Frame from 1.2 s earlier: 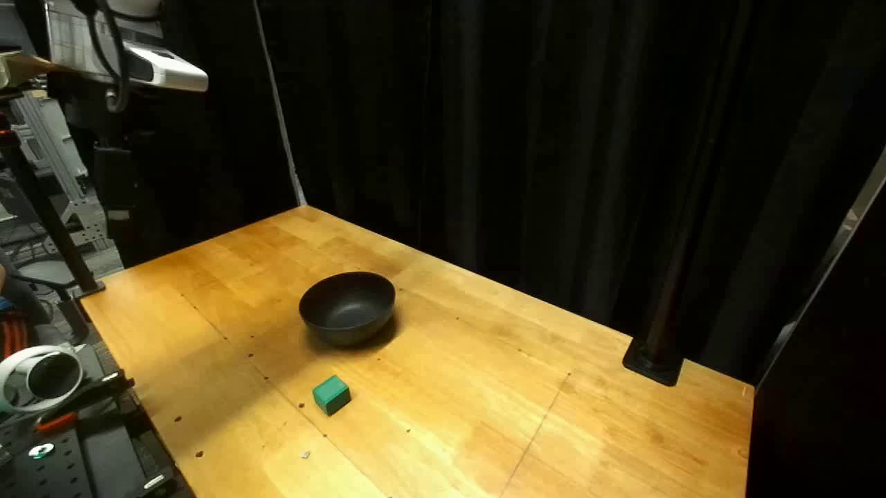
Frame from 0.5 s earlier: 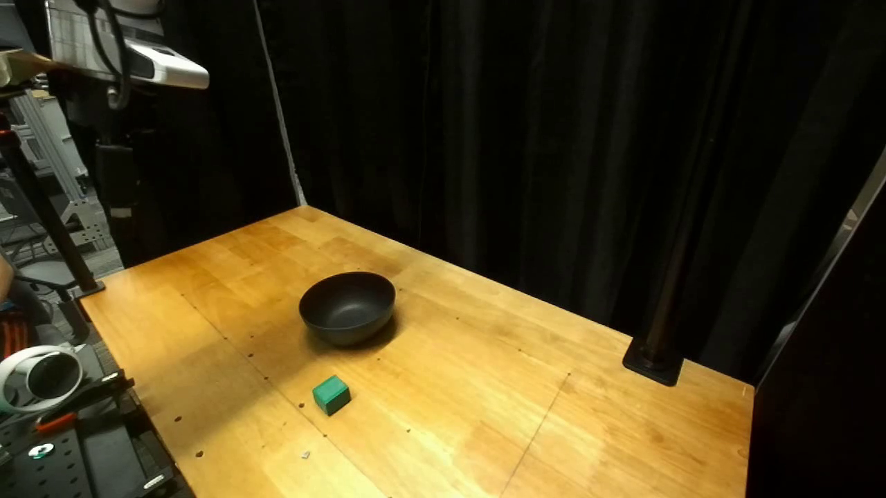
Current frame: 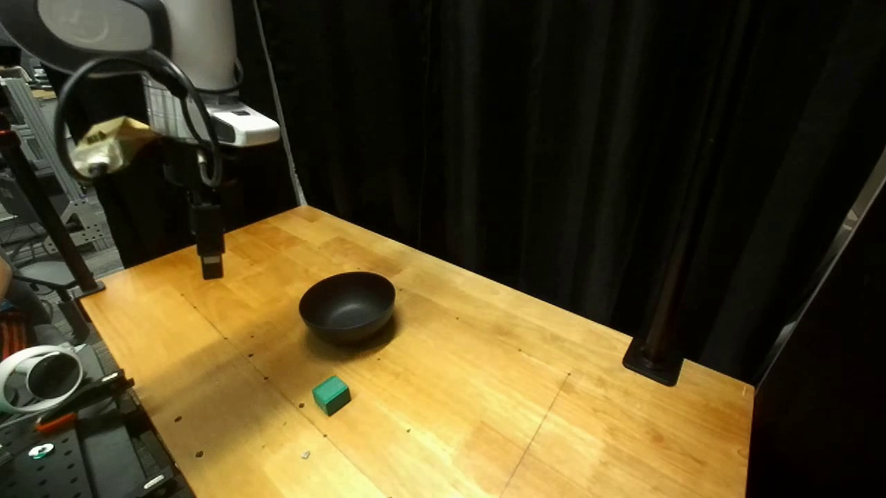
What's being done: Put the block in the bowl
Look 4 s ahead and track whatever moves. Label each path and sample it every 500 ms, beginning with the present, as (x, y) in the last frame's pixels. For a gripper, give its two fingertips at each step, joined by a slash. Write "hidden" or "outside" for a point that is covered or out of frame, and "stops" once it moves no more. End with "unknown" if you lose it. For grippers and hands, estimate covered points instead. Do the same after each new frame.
green block: (331, 394) (331, 394) (331, 394) (330, 397) (330, 400) (320, 396) (312, 333) (313, 306) (316, 293)
gripper: (216, 277)/(211, 249) (273, 344)/(269, 308) (311, 388)/(308, 346) (331, 412)/(328, 368) (330, 430)/(329, 393) (318, 422)/(320, 392) (317, 354)/(322, 326) (291, 303)/(296, 279) (314, 302)/(316, 280)

